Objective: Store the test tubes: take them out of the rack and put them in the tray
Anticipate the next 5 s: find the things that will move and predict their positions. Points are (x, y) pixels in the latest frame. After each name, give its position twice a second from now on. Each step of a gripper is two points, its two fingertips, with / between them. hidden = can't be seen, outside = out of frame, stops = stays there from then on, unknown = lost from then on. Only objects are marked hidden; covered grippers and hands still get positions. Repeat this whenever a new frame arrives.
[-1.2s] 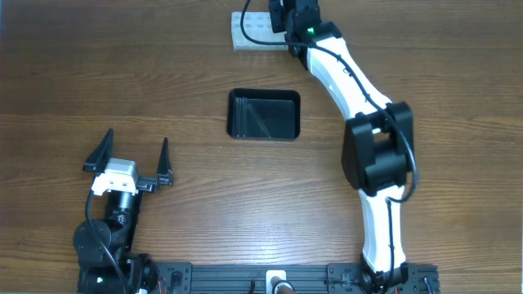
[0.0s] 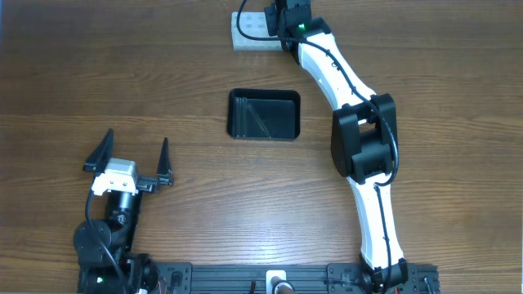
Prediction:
clear test tube: hidden hidden hidden (296, 54) (287, 84) (281, 109) (284, 115) (283, 117) (285, 116) stops
right gripper: (284, 20)/(297, 20) (286, 20)/(293, 20) (303, 10)/(311, 10) (294, 38)/(302, 39) (285, 68)/(292, 69) (278, 94)/(285, 94) (281, 100)/(288, 100) (278, 93)/(294, 94) (295, 61)/(331, 59) (363, 67)/(416, 67) (365, 116)/(420, 117)

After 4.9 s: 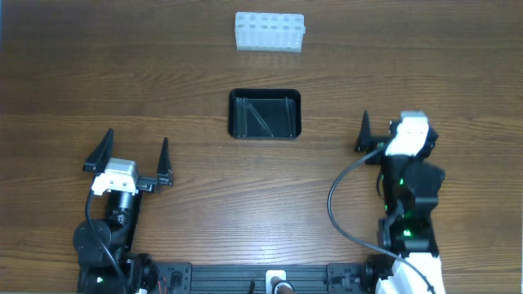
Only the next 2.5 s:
right gripper: (365, 111)/(422, 113) (364, 134)/(416, 134) (369, 143)/(420, 145) (369, 146)/(419, 150) stops

